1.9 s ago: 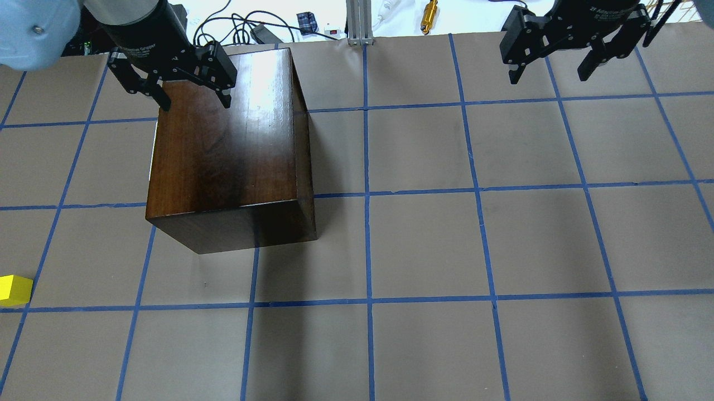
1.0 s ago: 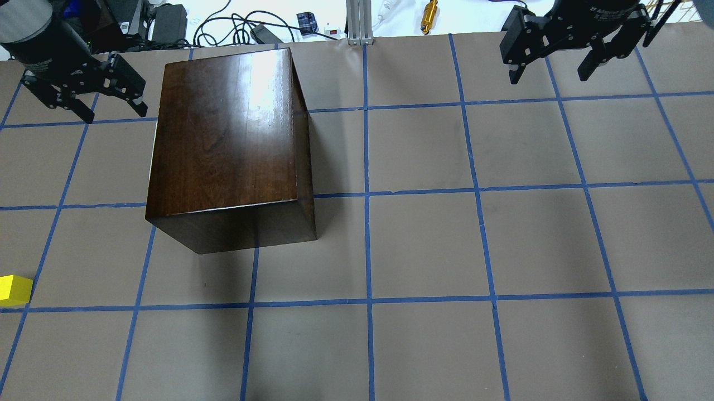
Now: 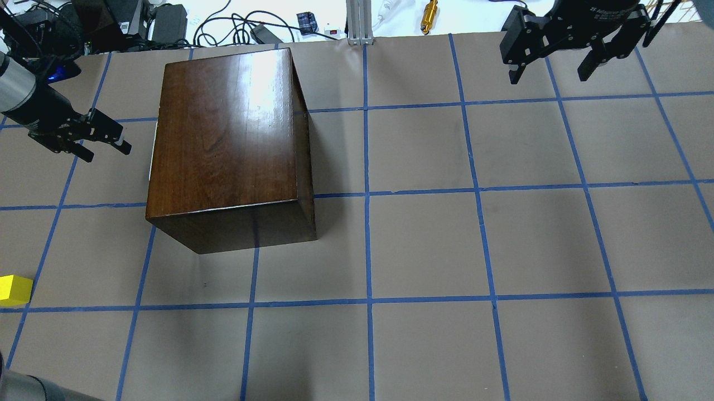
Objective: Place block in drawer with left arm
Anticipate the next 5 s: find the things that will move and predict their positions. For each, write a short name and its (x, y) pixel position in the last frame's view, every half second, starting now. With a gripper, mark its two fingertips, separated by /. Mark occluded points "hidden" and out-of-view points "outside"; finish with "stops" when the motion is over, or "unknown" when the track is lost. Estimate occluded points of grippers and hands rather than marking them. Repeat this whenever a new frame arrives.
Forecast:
wooden drawer: (220, 153) (220, 153) (220, 153) (220, 153) (220, 153) (218, 153) (214, 153) (211, 153) (209, 154) (195, 155) (186, 155)
left gripper: (90, 159)/(128, 150) (110, 165)/(144, 155) (119, 169)/(153, 158) (126, 171)/(158, 155) (132, 173)/(161, 154) (130, 173)/(160, 154) (122, 172)/(153, 156) (116, 171)/(147, 156) (113, 170)/(144, 156) (99, 174)/(128, 159) (91, 176)/(118, 162)

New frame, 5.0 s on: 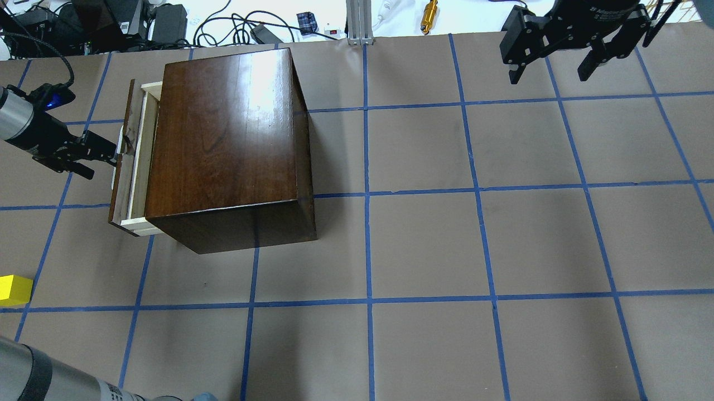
wooden drawer: (186, 155) (173, 156) (163, 157) (156, 157) stops
left gripper: (91, 176)/(118, 162) (76, 175)/(103, 163) (68, 174)/(93, 163) (59, 174)/(85, 162) (46, 166)/(79, 157) (14, 186)/(30, 173) outside outside outside outside (2, 312)/(15, 270)

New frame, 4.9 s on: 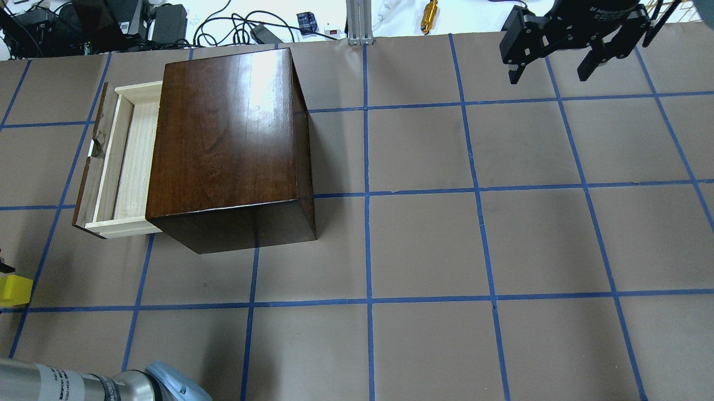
yellow block: (13, 291) (13, 291) (13, 291) (14, 290) (13, 290) hidden hidden (19, 138) (54, 132) (95, 125) (121, 131)
left gripper: (1, 312)/(14, 270) (4, 312)/(18, 270) (8, 313)/(21, 270) (7, 309)/(16, 273) (5, 309)/(13, 274) outside outside (22, 159)/(19, 118) (56, 152)/(56, 113) (96, 144)/(100, 108) (120, 150)/(126, 115)

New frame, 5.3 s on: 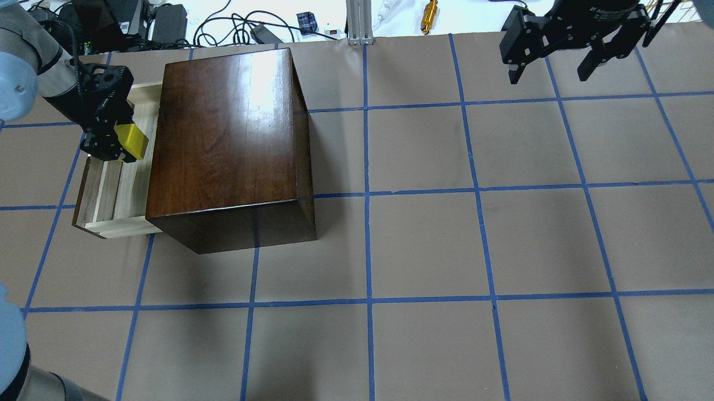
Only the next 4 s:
yellow block: (129, 141) (136, 156) stops
left gripper: (128, 159)/(134, 125) (134, 168)/(141, 138) (122, 167)/(131, 130) (117, 152)/(116, 117) (134, 137)/(141, 111) (163, 125)/(195, 110) (192, 114)/(250, 109) (180, 117)/(239, 113) (172, 119)/(232, 116)

